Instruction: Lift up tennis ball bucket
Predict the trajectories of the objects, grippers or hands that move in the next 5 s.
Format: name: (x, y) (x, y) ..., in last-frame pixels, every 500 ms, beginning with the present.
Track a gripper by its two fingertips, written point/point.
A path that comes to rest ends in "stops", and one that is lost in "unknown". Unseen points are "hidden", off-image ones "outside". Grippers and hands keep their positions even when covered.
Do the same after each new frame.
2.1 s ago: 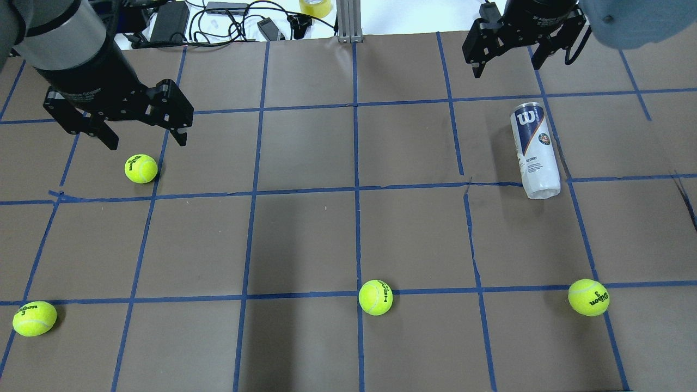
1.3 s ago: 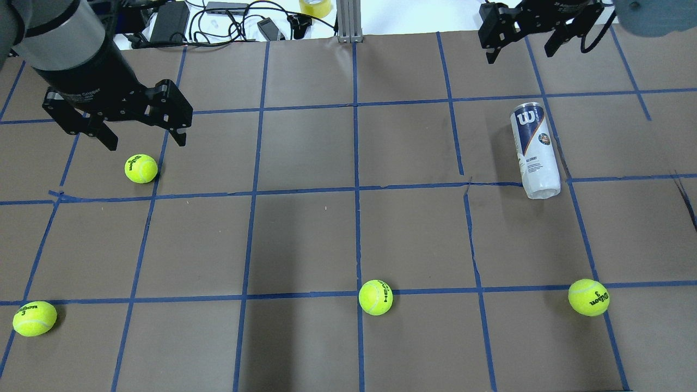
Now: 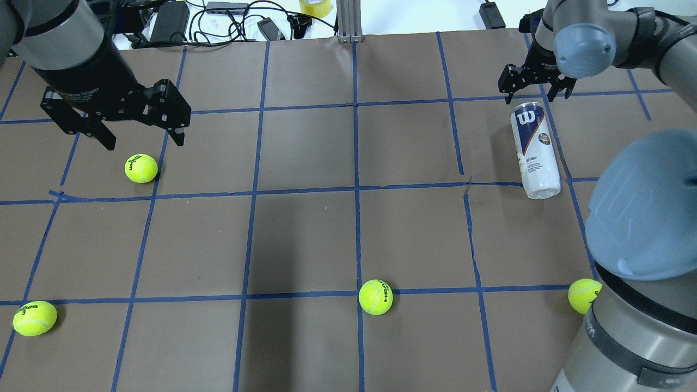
white and blue tennis ball can: (536, 150) (536, 150) (536, 150) (532, 145) (519, 134) (450, 134) (399, 150) (348, 168) (342, 174) (335, 179) (329, 184)
robot's left gripper: (116, 146)/(179, 141) (116, 149)/(178, 144) (116, 147)/(179, 142) (118, 150)/(180, 145) (117, 150)/(180, 146) (115, 148)/(178, 144) (76, 137)/(139, 128) (51, 132)/(113, 123) (55, 133)/(116, 123) (77, 129)/(133, 116) (158, 127)/(199, 106)
robot's right gripper: (510, 104)/(549, 101) (513, 114)/(551, 113) (509, 119)/(545, 119) (511, 117)/(541, 115) (491, 97)/(519, 93) (408, 108)/(431, 91) (326, 145)/(338, 118) (301, 177)/(303, 148) (289, 187)/(289, 152) (302, 162)/(307, 125) (374, 119)/(398, 83)

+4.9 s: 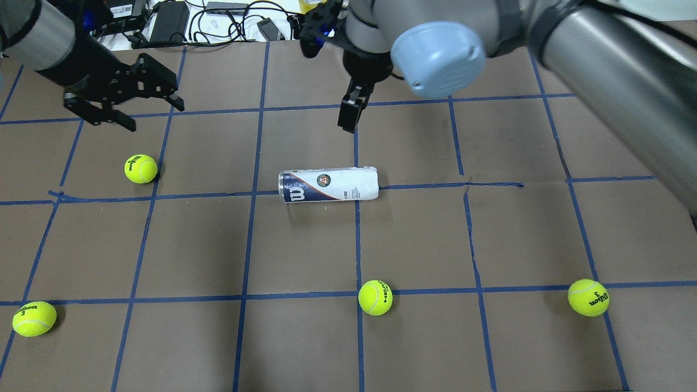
white and blue tennis ball can: (329, 184) (329, 184) (329, 184) (329, 184) (329, 184) (330, 183) (327, 174) (284, 117) (259, 90) (280, 103) (289, 117)
robot's left gripper: (140, 126)/(184, 107) (206, 135)/(238, 115) (247, 153)/(276, 136) (270, 176)/(298, 159) (284, 185)/(312, 169) (295, 184)/(315, 171) (302, 139)/(305, 137) (270, 81)/(271, 80) (254, 61)/(255, 60) (285, 80)/(286, 80) (295, 95)/(296, 95)
robot's right gripper: (353, 128)/(372, 90) (450, 102)/(492, 73) (488, 96)/(545, 77) (494, 93)/(556, 81) (496, 96)/(561, 87) (498, 97)/(563, 87) (498, 97)/(563, 87) (498, 98)/(562, 87) (496, 99)/(561, 88) stops

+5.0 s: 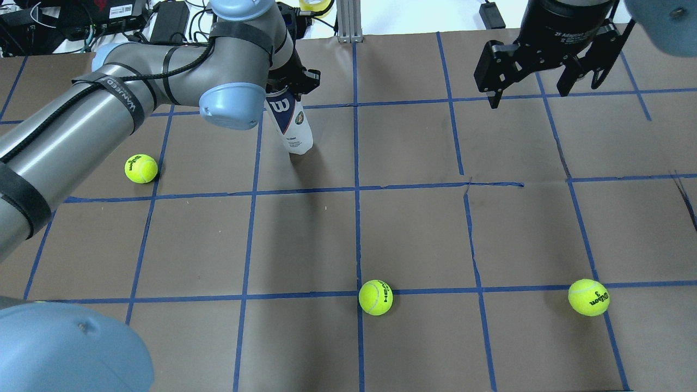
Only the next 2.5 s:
robot's left gripper: (295, 96)/(296, 96) (289, 99)/(312, 99) (263, 76)/(308, 76) (192, 61)/(244, 60) (137, 99)/(193, 97) (135, 122)/(191, 119)

